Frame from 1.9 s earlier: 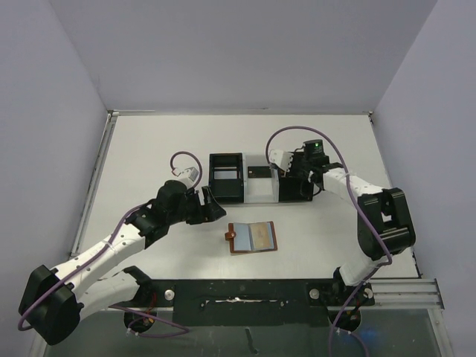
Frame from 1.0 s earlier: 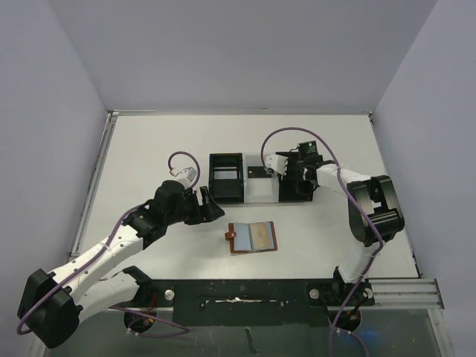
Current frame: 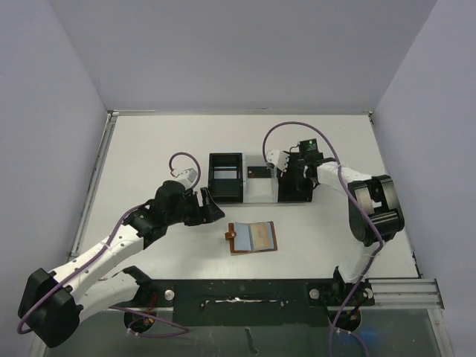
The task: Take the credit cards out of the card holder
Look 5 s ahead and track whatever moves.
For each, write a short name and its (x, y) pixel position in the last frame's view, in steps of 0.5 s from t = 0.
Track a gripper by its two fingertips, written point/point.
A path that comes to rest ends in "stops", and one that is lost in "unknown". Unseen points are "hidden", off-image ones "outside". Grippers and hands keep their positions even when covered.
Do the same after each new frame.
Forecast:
robot's left gripper: (209, 216)/(223, 214) (206, 213)/(221, 211) (204, 206)/(219, 204) (211, 217)/(224, 214) (221, 241)/(232, 240) (225, 246)/(233, 246) (230, 244)/(236, 244) (233, 247)/(234, 247) stops
robot's right gripper: (289, 174)/(291, 166) (294, 156)/(301, 145) (293, 171)/(317, 162) (276, 212)/(289, 219) (260, 229)/(269, 232) (260, 229)/(268, 233) (262, 232)/(268, 234) (262, 232)/(266, 233) (261, 232)/(263, 232) (256, 230)/(257, 230) (253, 230)/(255, 230)

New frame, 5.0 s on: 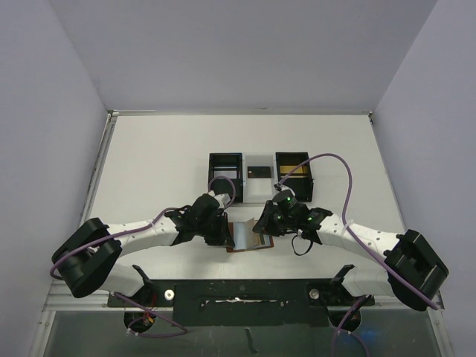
gold credit card: (252, 233) (250, 233) (247, 233) (244, 233) (237, 233) stops
robot's left gripper: (235, 245)/(235, 245) (235, 245)/(235, 245) (235, 245)/(235, 245) (235, 244)/(235, 244) (231, 242)/(231, 242) (220, 237)/(224, 237) (227, 235)/(232, 235) (226, 237)/(229, 237) (224, 232)/(229, 230) (214, 223)/(221, 220) (231, 224)/(234, 224)
robot's right gripper: (253, 230)/(255, 230) (251, 231)/(253, 232) (248, 232)/(250, 232) (242, 230)/(246, 231) (234, 227)/(238, 228) (232, 224)/(239, 226) (242, 226)/(247, 227) (242, 231)/(246, 232) stops

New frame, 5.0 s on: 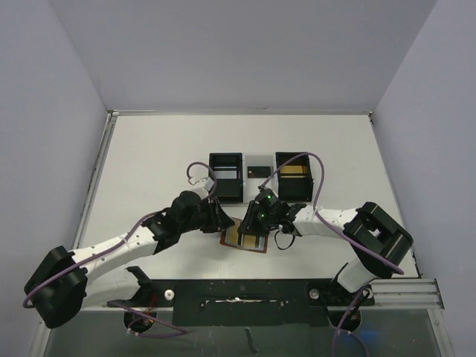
robot's left gripper: (230, 223)/(234, 223) (230, 240)/(231, 240) (230, 239)/(231, 239) (230, 239)/(231, 239) (226, 237)/(231, 238) (225, 235)/(228, 236) (224, 236)/(226, 236) stops
robot's right gripper: (239, 230)/(243, 232) (239, 229)/(243, 231) (244, 228)/(250, 230) (240, 228)/(244, 229) (240, 227)/(240, 227) (234, 228)/(237, 229) (235, 228)/(239, 228) (234, 227)/(239, 228) (233, 227)/(235, 227) (232, 223)/(232, 223) (241, 230)/(241, 230)

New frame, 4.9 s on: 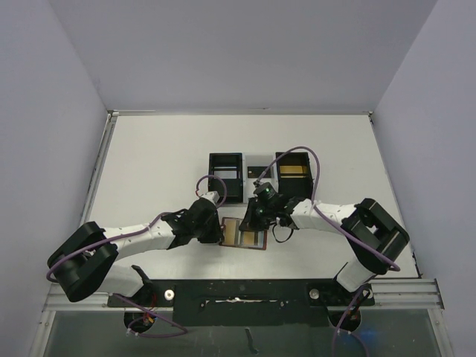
robot's left gripper: (224, 239)/(224, 239) (224, 239)/(224, 239) (224, 239)/(224, 239) (224, 239)/(224, 239) (224, 239)/(224, 239) (223, 239)/(223, 239) (223, 239)/(223, 239) (222, 237)/(224, 237) (232, 230)/(235, 230) (235, 238)/(236, 238) (232, 237)/(232, 237)

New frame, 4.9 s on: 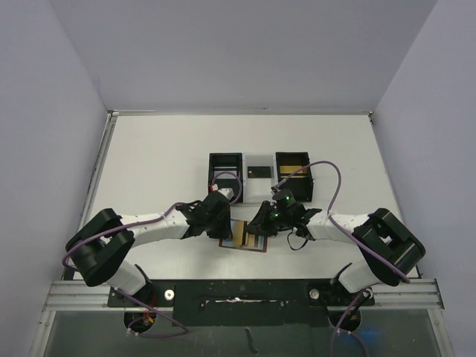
gold credit card: (240, 234) (239, 234) (239, 234) (246, 235) (257, 226) (269, 213) (284, 199) (307, 176) (307, 169) (294, 176) hidden
robot's left gripper: (232, 237)/(232, 237) (232, 237)/(232, 237) (232, 237)/(232, 237) (231, 236)/(231, 236) (238, 229)/(242, 230) (238, 239)/(241, 239) (235, 227)/(240, 228) (206, 211)/(219, 210) (178, 202)/(196, 200) (167, 199)/(187, 198) (168, 200)/(188, 199)
robot's right gripper: (245, 229)/(247, 230) (241, 231)/(243, 233) (241, 233)/(241, 233) (248, 233)/(248, 233) (262, 221)/(262, 221) (274, 209)/(274, 209) (284, 194)/(284, 194) (318, 170)/(318, 170) (302, 166)/(302, 166) (303, 175)/(303, 175) (296, 172)/(296, 172)

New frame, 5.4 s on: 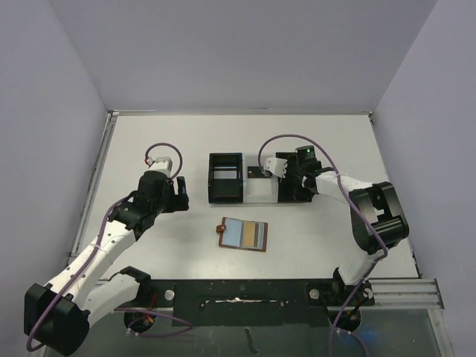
robot's left gripper: (167, 199)/(187, 198) (168, 200)/(187, 199) (168, 200)/(188, 200) (180, 200)/(198, 201) (204, 207)/(217, 207) (226, 221)/(235, 221) (234, 231)/(240, 231) (240, 235)/(243, 235) (242, 235)/(242, 235) (240, 234)/(240, 234) (238, 231)/(238, 231)
robot's right gripper: (292, 170)/(292, 170) (289, 171)/(290, 168) (291, 173)/(293, 166) (288, 151)/(307, 140) (277, 186)/(291, 193) (254, 222)/(263, 227) (253, 227)/(258, 230) (253, 228)/(256, 230) stops

